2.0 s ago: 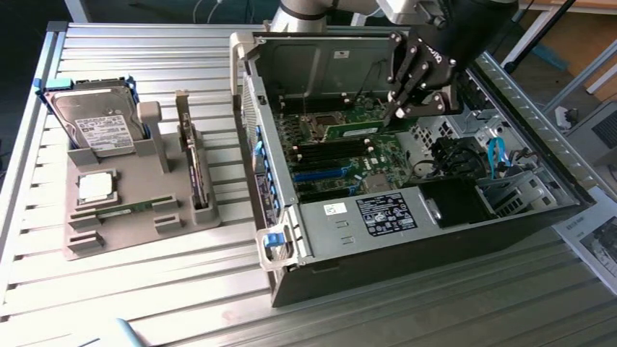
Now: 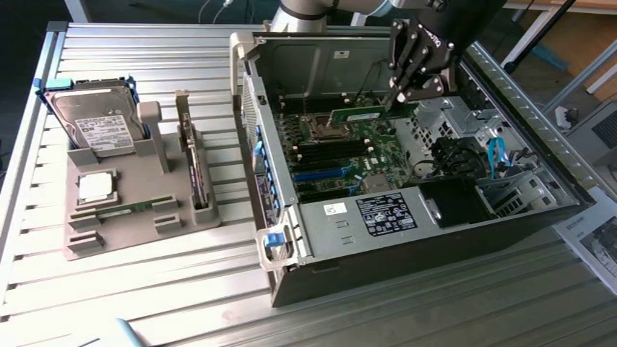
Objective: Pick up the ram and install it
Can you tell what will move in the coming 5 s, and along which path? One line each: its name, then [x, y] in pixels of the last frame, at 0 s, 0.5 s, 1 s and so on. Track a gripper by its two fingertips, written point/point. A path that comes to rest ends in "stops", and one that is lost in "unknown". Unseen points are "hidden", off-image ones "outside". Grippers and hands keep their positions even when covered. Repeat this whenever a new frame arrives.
green RAM stick: [372, 113] [369, 107] [366, 101] [362, 95] [361, 93] [360, 91] [359, 90] stops
gripper: [367, 148]/[368, 149] [365, 140]/[365, 141] [363, 132]/[363, 133] [363, 132]/[363, 133] [363, 132]/[363, 133] [363, 132]/[363, 133] [362, 129]/[363, 130] [361, 123]/[361, 124] stops

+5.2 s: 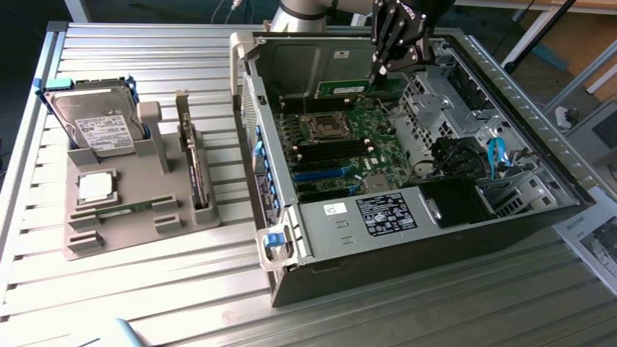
green RAM stick: [358, 87] [357, 87] [357, 87] [356, 87] [356, 87] [355, 88] [352, 91] [349, 95] [348, 100] [347, 105] [346, 109]
gripper: [360, 124]/[361, 125] [360, 124]/[361, 125] [359, 123]/[359, 124] [359, 123]/[359, 124] [359, 123]/[359, 124] [358, 123]/[359, 124] [356, 127]/[356, 128] [354, 132]/[355, 133] [353, 138]/[353, 139] [352, 143]/[352, 144] [351, 148]/[351, 149]

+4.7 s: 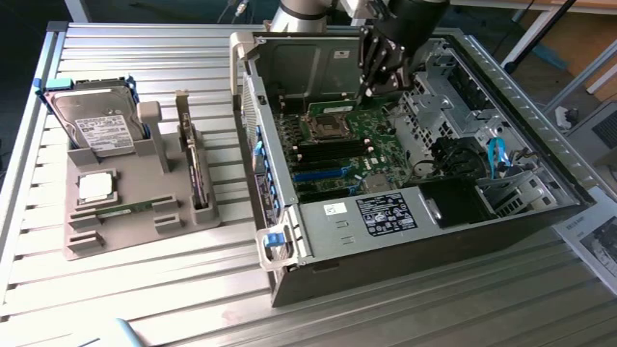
green RAM stick: [346, 107] [346, 111] [345, 115] [345, 118] [345, 118] [345, 122] [344, 126] [342, 129] [341, 132] stops
gripper: [351, 145]/[352, 146] [350, 150]/[350, 151] [350, 154]/[350, 155] [352, 157]/[352, 158] [352, 158]/[352, 159] [353, 162]/[353, 163] [352, 167]/[352, 168] [351, 171]/[351, 172] [350, 174]/[350, 175] stops

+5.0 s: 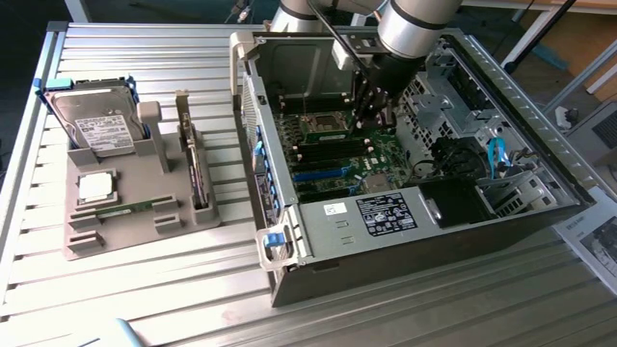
green RAM stick: [339, 135] [339, 138] [338, 140] [336, 143] stops
gripper: [349, 178]/[349, 179] [349, 181]/[349, 182] [348, 183]/[348, 184] [348, 186]/[348, 187] [347, 188]/[347, 189] stops

